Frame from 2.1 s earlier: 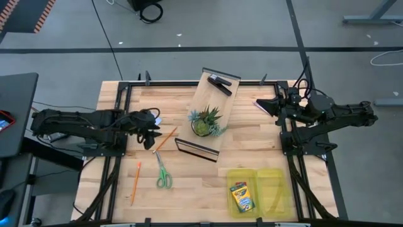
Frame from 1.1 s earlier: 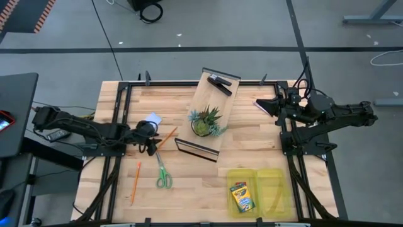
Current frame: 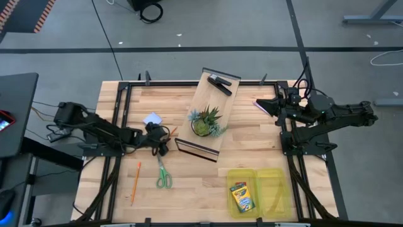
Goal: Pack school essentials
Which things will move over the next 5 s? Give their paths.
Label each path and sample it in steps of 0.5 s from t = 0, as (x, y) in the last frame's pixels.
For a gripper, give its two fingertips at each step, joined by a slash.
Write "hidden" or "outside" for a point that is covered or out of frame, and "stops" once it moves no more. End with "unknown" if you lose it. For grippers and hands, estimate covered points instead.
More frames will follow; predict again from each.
orange pencil: (165, 140) (165, 140) (165, 139) (161, 136) (157, 130) stops
robot's left gripper: (168, 134)/(171, 139) (168, 136)/(169, 137) (168, 137)/(168, 137) (169, 131)/(169, 131) (166, 125)/(167, 126) (154, 126)/(156, 130) (146, 133)/(149, 138) (144, 137)/(147, 141) (147, 140)/(147, 140) stops

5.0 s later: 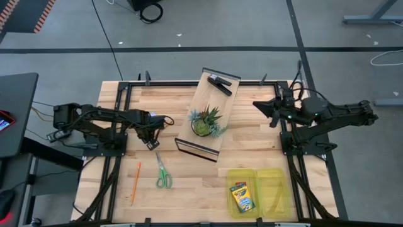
robot's left gripper: (147, 138)/(149, 140) (153, 135)/(154, 137) (161, 129)/(163, 131) (165, 126)/(166, 127) (168, 123)/(169, 125) (167, 116)/(168, 117) (162, 104)/(163, 105) stops
robot's right gripper: (253, 103)/(253, 103) (257, 111)/(257, 110) (255, 109)/(258, 108) (254, 108)/(258, 107) (252, 108)/(255, 107) (255, 108)/(258, 107) (253, 102)/(257, 100) (251, 103)/(257, 100) (254, 105)/(259, 102) (253, 107)/(257, 105) (254, 107)/(256, 106)

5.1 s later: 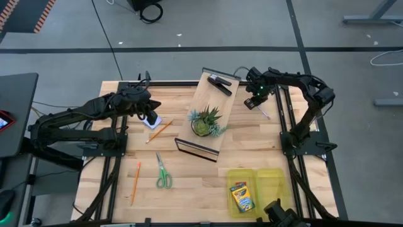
pink and purple pen: (261, 110) (260, 110) (255, 109) (253, 113) (250, 123) (249, 134) (248, 144) (247, 159) (246, 170) (248, 180) (250, 189)
robot's right gripper: (254, 105)/(256, 105) (253, 104)/(254, 104) (249, 102)/(251, 102) (247, 104)/(249, 104) (244, 115)/(245, 115) (244, 124)/(246, 124) (242, 134)/(244, 133) (243, 148)/(245, 147) (243, 159)/(245, 159) (246, 169)/(248, 168) (247, 180)/(249, 179)

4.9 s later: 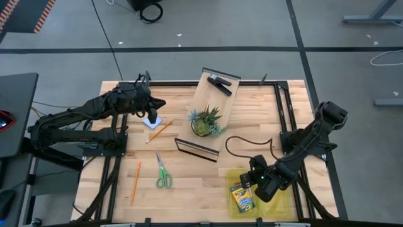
pink and purple pen: (249, 188) (252, 193) (252, 195) (251, 196) stops
robot's left gripper: (165, 102)/(166, 103) (165, 102)/(166, 103) (165, 102)/(166, 103) (166, 102)/(166, 103) (165, 102)/(166, 103) (165, 102)/(166, 103) (165, 102)/(166, 103) (166, 108)/(167, 109) (161, 136)/(161, 137) (159, 151)/(159, 153) (167, 153)/(166, 157)
robot's right gripper: (246, 178)/(248, 178) (249, 182)/(251, 182) (248, 183)/(250, 182) (244, 182)/(246, 182) (249, 186)/(252, 186) (248, 188)/(250, 188) (248, 189)/(252, 188) (246, 187)/(252, 187) (241, 167)/(245, 165) (243, 142)/(245, 140) (243, 129)/(245, 127)

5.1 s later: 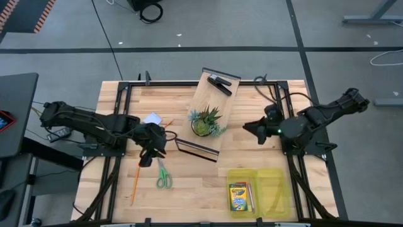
robot's left gripper: (166, 154)/(165, 158) (164, 155)/(163, 158) (161, 167)/(157, 171) (161, 172)/(156, 175) (165, 169)/(157, 172) (168, 168)/(159, 173) (169, 168)/(158, 173) (170, 169)/(159, 174) (169, 170)/(158, 175) (166, 172)/(159, 175) (163, 174)/(158, 176)
robot's right gripper: (243, 126)/(245, 124) (241, 117)/(243, 116) stops

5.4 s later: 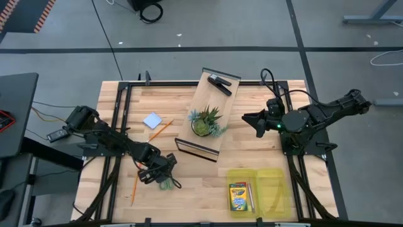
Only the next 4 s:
green-handled scissors: (164, 174) (168, 176) (174, 177) (183, 181) (199, 189) (214, 192) (226, 195) (234, 197) (238, 197)
robot's left gripper: (165, 173)/(161, 175) (169, 174)/(165, 176) (174, 175)/(170, 179) (183, 178)/(180, 182) (199, 185)/(195, 189) (217, 187)/(213, 191) (230, 189)/(226, 193) (240, 188)/(236, 192) (240, 188)/(237, 192)
robot's right gripper: (242, 117)/(244, 115) (242, 117)/(244, 115) (242, 117)/(244, 115) (242, 117)/(244, 115) (242, 119)/(244, 117) (250, 114)/(252, 112) (252, 113)/(253, 111) (255, 110)/(256, 109) (255, 110)/(256, 108)

